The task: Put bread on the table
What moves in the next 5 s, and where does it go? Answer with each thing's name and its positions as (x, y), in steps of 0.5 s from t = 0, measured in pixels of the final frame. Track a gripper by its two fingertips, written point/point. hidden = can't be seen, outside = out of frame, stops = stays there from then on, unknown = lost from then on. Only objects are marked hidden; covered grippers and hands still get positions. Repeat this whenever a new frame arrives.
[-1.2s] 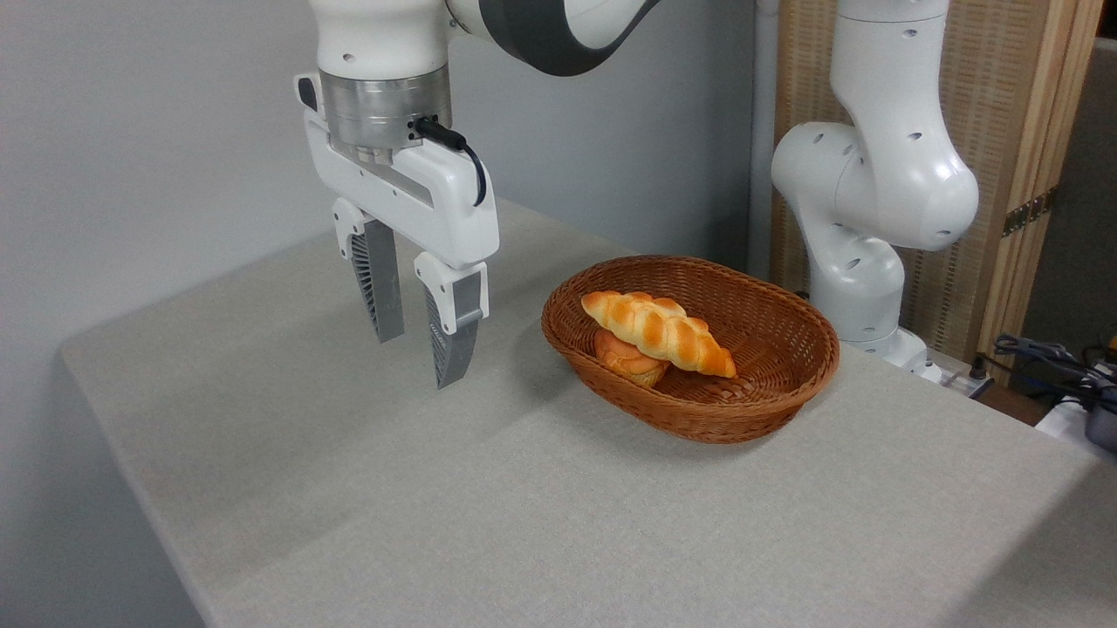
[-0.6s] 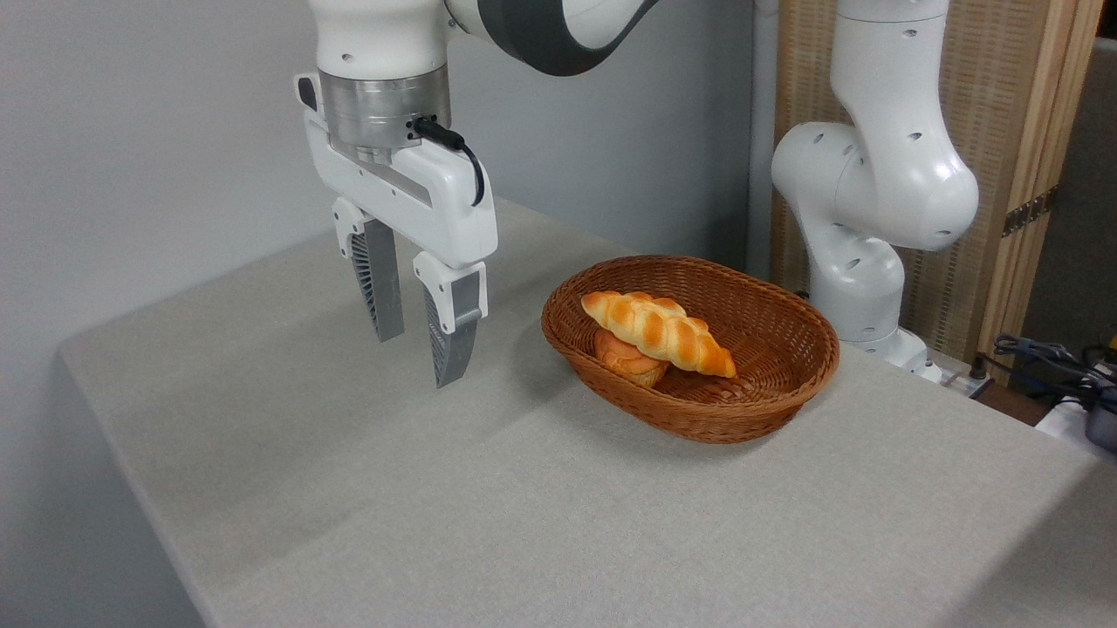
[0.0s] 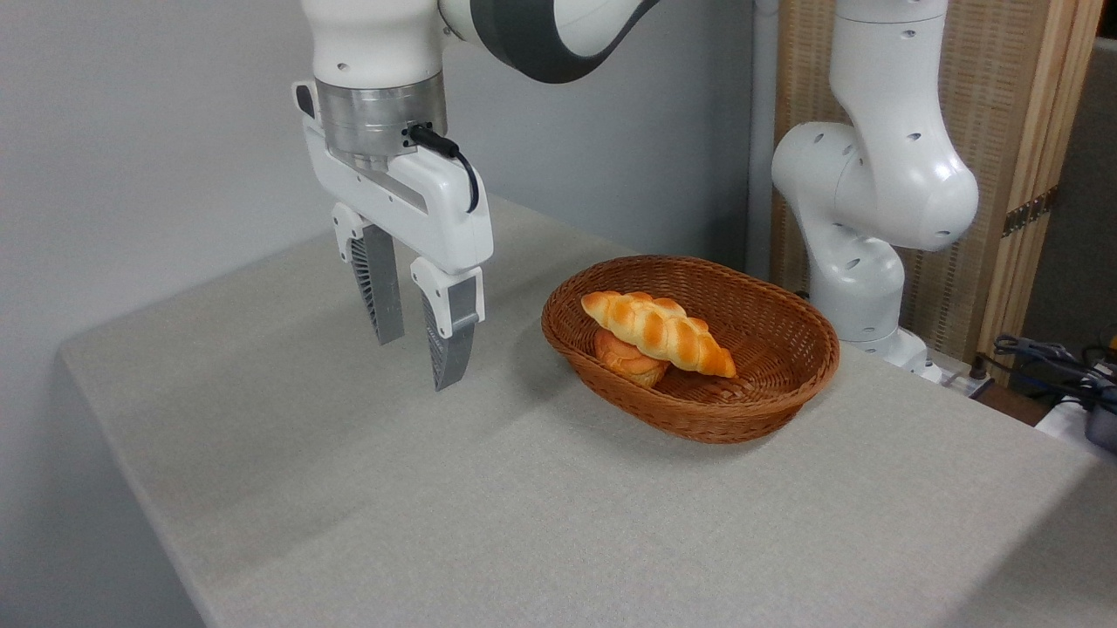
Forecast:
robot gripper: (447, 386)/(391, 340) (483, 368)/(437, 321) (524, 341)/(493, 289) (564, 310)/(555, 253) (593, 310)/(597, 250) (622, 329)/(631, 269) (627, 344)/(636, 284) (625, 351)/(634, 296) (625, 346)/(633, 300) (626, 332)/(631, 297) (617, 304)/(622, 280)

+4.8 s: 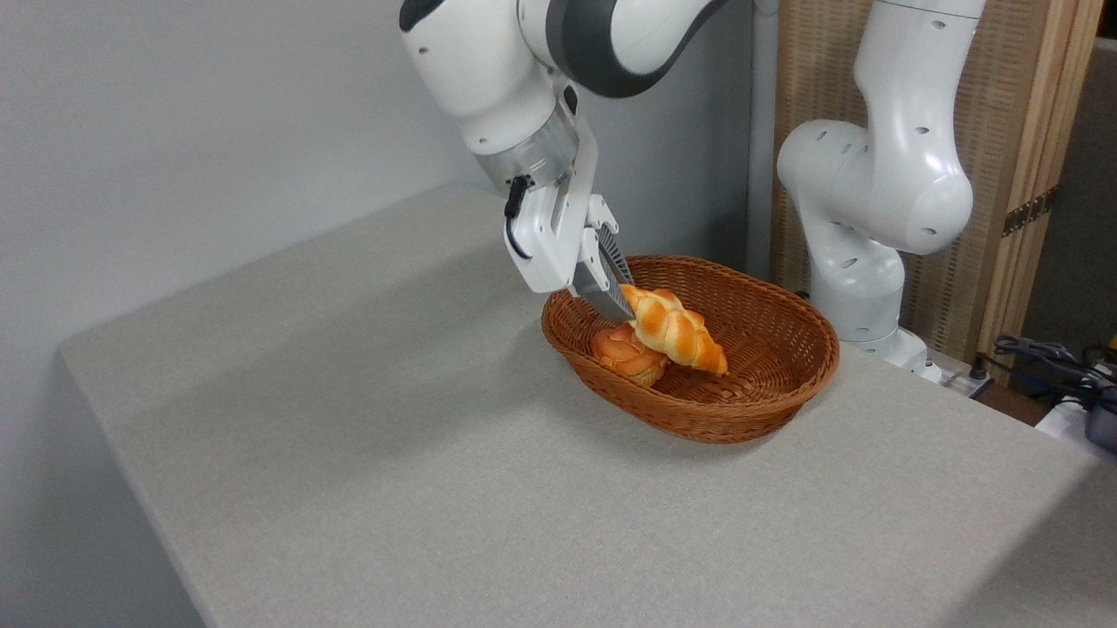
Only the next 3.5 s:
long braided bread: (665, 326) (648, 295) (562, 335) (513, 415) (494, 443) (487, 447) (473, 459) (468, 464)
robot gripper: (627, 318)/(630, 293) (604, 284)/(609, 260) (518, 319)/(525, 293) (473, 394)/(482, 368) (436, 448)/(452, 417) (428, 450)/(443, 415) (411, 454)/(435, 403) (404, 421)/(392, 367)

